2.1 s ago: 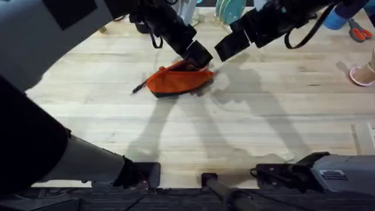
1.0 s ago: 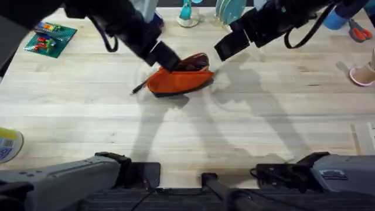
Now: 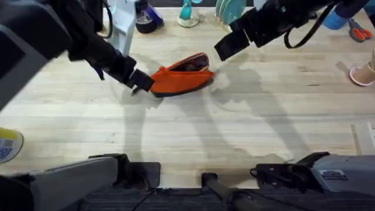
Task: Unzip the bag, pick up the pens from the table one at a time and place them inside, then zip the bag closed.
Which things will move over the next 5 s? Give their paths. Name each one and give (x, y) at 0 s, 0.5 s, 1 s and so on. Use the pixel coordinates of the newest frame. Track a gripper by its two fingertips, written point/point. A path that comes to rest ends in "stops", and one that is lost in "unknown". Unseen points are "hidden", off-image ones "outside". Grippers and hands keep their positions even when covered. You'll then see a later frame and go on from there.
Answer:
black pen: (147, 81) (147, 81) (147, 81) (145, 79) (136, 60) (135, 43) (165, 42) (188, 45) (192, 54) (190, 58) (189, 60)
robot's left gripper: (125, 70)/(147, 84) (124, 75)/(143, 88) (136, 83)/(141, 87) (139, 84)/(139, 84) (129, 60)/(129, 60) (120, 47)/(120, 47) (157, 44)/(157, 44) (181, 45)/(181, 45) (185, 53)/(185, 53) (183, 56)/(184, 56) (182, 60)/(182, 60)

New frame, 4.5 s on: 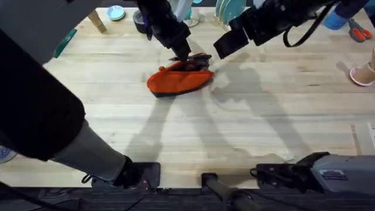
robot's left gripper: (183, 56)/(184, 56) (182, 60)/(182, 60) (182, 60)/(182, 60) (184, 62)/(184, 62) (177, 55)/(192, 69) (176, 56)/(193, 70) (170, 38)/(189, 55) (158, 34)/(180, 53) (141, 41)/(166, 59) (132, 55)/(155, 71) (120, 59)/(140, 77)

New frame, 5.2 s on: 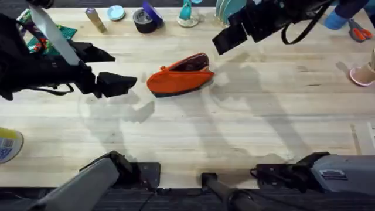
robot's right gripper: (220, 47)/(248, 32) (215, 41)/(243, 26) (192, 37)/(220, 18) (181, 38)/(207, 20) (170, 37)/(195, 17) (157, 50)/(178, 28) (151, 62)/(170, 40) (144, 67)/(163, 46) (145, 65)/(168, 48) (149, 61)/(174, 46) (152, 68)/(174, 55)

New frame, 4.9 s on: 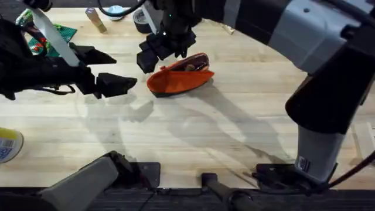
robot's left gripper: (117, 61)/(135, 77) (117, 61)/(135, 77) (117, 61)/(135, 77) (117, 61)/(135, 77) (117, 61)/(135, 77) (119, 54)/(137, 70) (117, 46)/(136, 64) (127, 53)/(139, 68) (139, 63)/(147, 77) (155, 67)/(159, 81) (158, 74)/(158, 74)
robot's right gripper: (152, 68)/(174, 55) (154, 69)/(174, 57) (156, 71)/(174, 61) (163, 67)/(164, 67) (164, 66)/(164, 66) (161, 62)/(161, 62) stops

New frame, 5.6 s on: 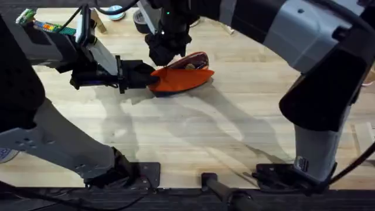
robot's right gripper: (164, 62)/(164, 62) (178, 57)/(178, 57) (185, 55)/(185, 55) (191, 54)/(191, 54) (199, 50)/(200, 50) (207, 46)/(207, 46) (220, 40)/(220, 40) (227, 38)/(227, 38) (227, 38)/(227, 38) (216, 41)/(238, 35) (216, 30)/(241, 24)

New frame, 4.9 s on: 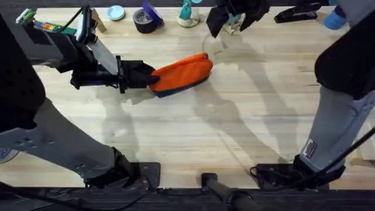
robot's right gripper: (216, 34)/(240, 28) (217, 32)/(242, 26) (228, 32)/(256, 25) (240, 28)/(273, 19) (237, 50)/(266, 46) (228, 42)/(252, 45) (219, 41)/(238, 48) (211, 47)/(226, 57) (207, 47)/(218, 59) (203, 48)/(211, 61) (203, 43)/(209, 58)

